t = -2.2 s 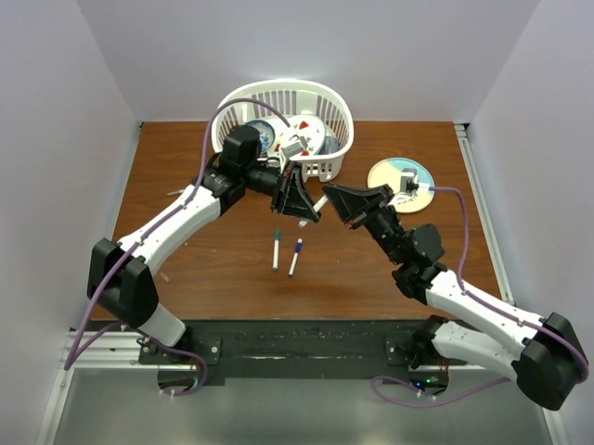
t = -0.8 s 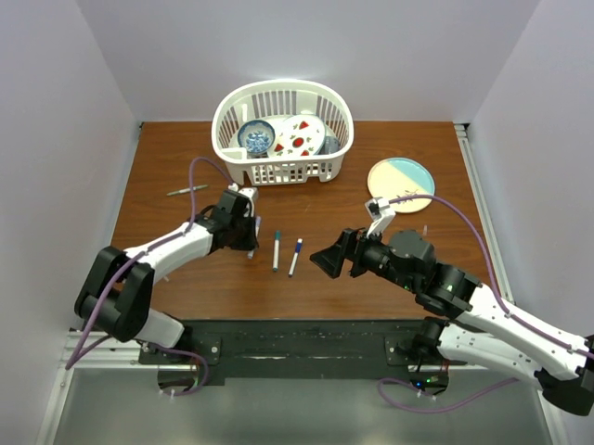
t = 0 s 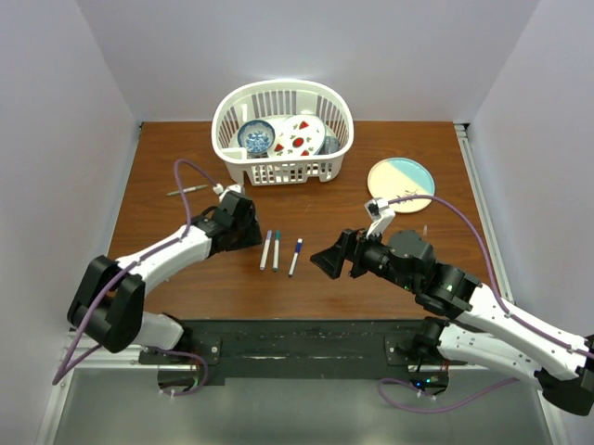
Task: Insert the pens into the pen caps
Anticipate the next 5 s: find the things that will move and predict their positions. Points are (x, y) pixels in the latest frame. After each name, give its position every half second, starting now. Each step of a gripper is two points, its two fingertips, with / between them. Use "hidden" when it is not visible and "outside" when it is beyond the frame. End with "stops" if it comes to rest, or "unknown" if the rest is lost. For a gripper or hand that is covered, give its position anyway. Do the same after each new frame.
grey-green pen: (187, 190) hidden (187, 190) (187, 190) (188, 194) (190, 204) (215, 210) (247, 215) (273, 229) (280, 238) (279, 238)
robot's left gripper: (243, 242)/(259, 239) (194, 199)/(204, 185) (173, 194)/(178, 178) (179, 185)/(180, 172) (185, 196)/(185, 186) (188, 202)/(188, 199) (190, 220)/(190, 220) (244, 214)/(244, 214) (274, 229)/(274, 229) (280, 238)/(280, 238) (282, 237)/(283, 242)
robot's right gripper: (311, 257)/(334, 250) (312, 258)/(335, 251) (308, 259)/(332, 252) (309, 258)/(335, 248) (306, 256)/(333, 245) (308, 254)/(335, 244) (316, 252)/(341, 242) (304, 253)/(330, 246) (289, 232)/(311, 226) (276, 223)/(292, 217) (274, 222)/(275, 222)

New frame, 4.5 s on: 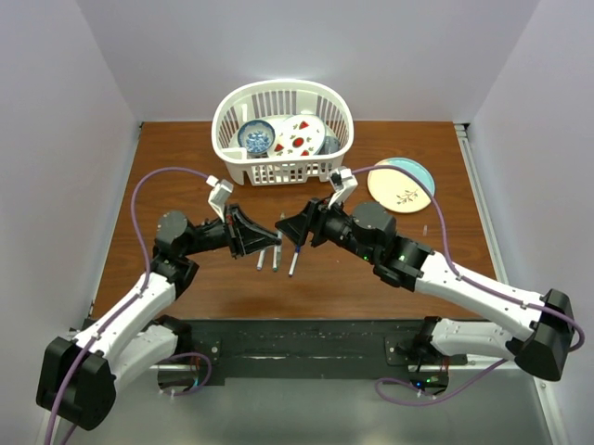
grey-green pen: (280, 239) (278, 238) (277, 237) (268, 227) (272, 238) (271, 239) (270, 239) (269, 238) (275, 241) (296, 251) (305, 252)
small clear pen cap: (425, 230) (425, 230) (425, 230) hidden hidden (425, 230) (425, 230) (417, 231) (367, 223) (330, 211) (314, 212)
robot's left gripper: (280, 239)/(280, 239) (282, 237)/(283, 242) (283, 238)/(283, 238) (274, 224)/(274, 224) (277, 238)/(277, 238) (275, 237)/(275, 237) (275, 238)/(275, 238) (273, 236)/(273, 237) (276, 236)/(276, 236) (301, 252)/(301, 252) (312, 250)/(312, 250)
robot's right gripper: (276, 223)/(291, 217) (274, 223)/(275, 222) (275, 228)/(286, 222) (360, 212)/(378, 214) (409, 227)/(423, 231) (417, 228)/(434, 232) (419, 226)/(430, 229) (422, 227)/(422, 227) (370, 224)/(371, 224) (327, 206)/(328, 206) (316, 205)/(317, 205)

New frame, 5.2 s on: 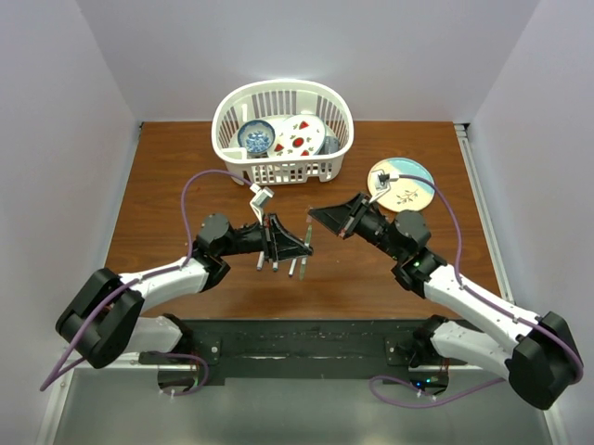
robot's right gripper: (310, 211)/(311, 211) (310, 214)/(311, 214) (310, 211)/(311, 210) (310, 211)/(310, 211) (310, 214)/(311, 214) (310, 213)/(311, 213) (311, 211)/(312, 211) (311, 220)/(311, 220) (315, 227)/(317, 226) (307, 223)/(318, 218) (300, 212)/(306, 209)

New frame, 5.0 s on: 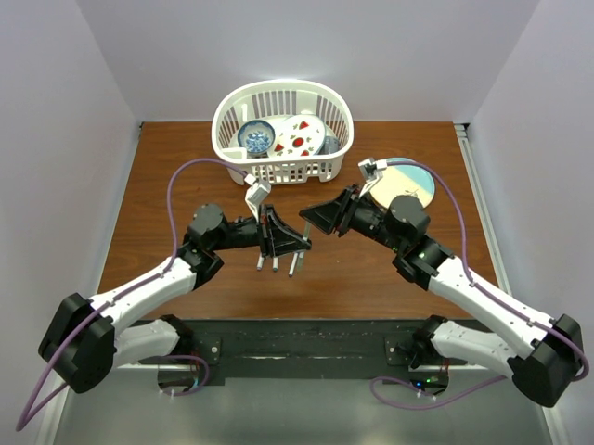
grey-green pen: (303, 244) (308, 249) (313, 248) (310, 237) (301, 244) (299, 261) (296, 266) (296, 268) (300, 270) (309, 266) (320, 260)
small clear pen cap: (308, 222) (316, 227) (322, 225) (319, 213) (311, 220) (313, 237) hidden hidden hidden hidden hidden
robot's left gripper: (310, 243)/(310, 244) (315, 249)/(315, 249) (320, 245)/(320, 245) (314, 227)/(314, 227) (304, 244)/(305, 244) (305, 262)/(305, 262) (306, 266)/(306, 266) (306, 268)/(306, 268) (307, 262)/(308, 259) (254, 200)/(272, 194) (186, 248)/(203, 232)
robot's right gripper: (300, 212)/(305, 209) (307, 223)/(307, 223) (314, 223)/(314, 223) (310, 228)/(320, 225) (323, 230)/(343, 202) (318, 243)/(319, 212) (304, 259)/(300, 243) (302, 256)/(300, 248) (304, 252)/(304, 251) (308, 295)/(308, 293) (310, 273)/(311, 271)

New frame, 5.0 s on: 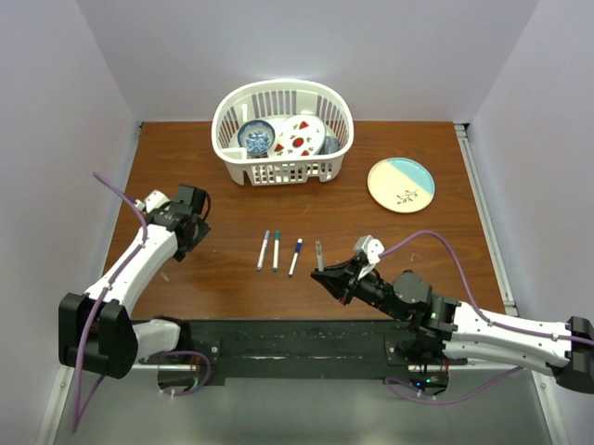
small clear pen cap: (164, 276) hidden (164, 276) (170, 274) (176, 274) (177, 278) hidden hidden hidden hidden hidden
robot's left gripper: (181, 251)/(197, 235) (162, 282)/(173, 263) (160, 281)/(167, 264) (160, 272)/(160, 272) (159, 282)/(168, 269) (164, 287)/(175, 269) (167, 287)/(176, 272) (175, 285)/(183, 272) (191, 279)/(198, 268) (194, 277)/(201, 266) (194, 276)/(199, 270)

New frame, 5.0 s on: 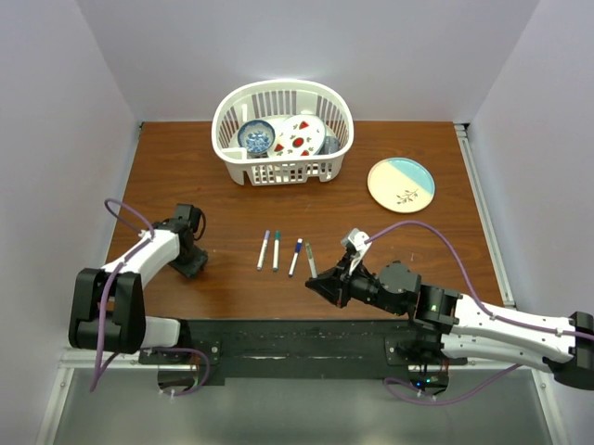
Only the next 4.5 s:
grey-green pen: (312, 263) (313, 263) (315, 263) (312, 264) (290, 270) (269, 274) (262, 272) (258, 269) (259, 266) (257, 261)
small clear pen cap: hidden hidden hidden hidden hidden (249, 216) (251, 224) stops
robot's left gripper: (194, 276)/(199, 270) (188, 266)/(195, 261) (194, 262)/(201, 258) (198, 256)/(198, 256) (235, 208)/(235, 208) (248, 216)/(248, 216) (251, 229)/(251, 229) stops
robot's right gripper: (307, 282)/(308, 281) (309, 284)/(310, 282) (310, 282)/(311, 281) (310, 283)/(311, 281) (295, 295)/(296, 293) (266, 296)/(267, 295) (252, 287)/(253, 286) (252, 285)/(253, 284) (253, 282)/(253, 281) (253, 277)/(254, 276)

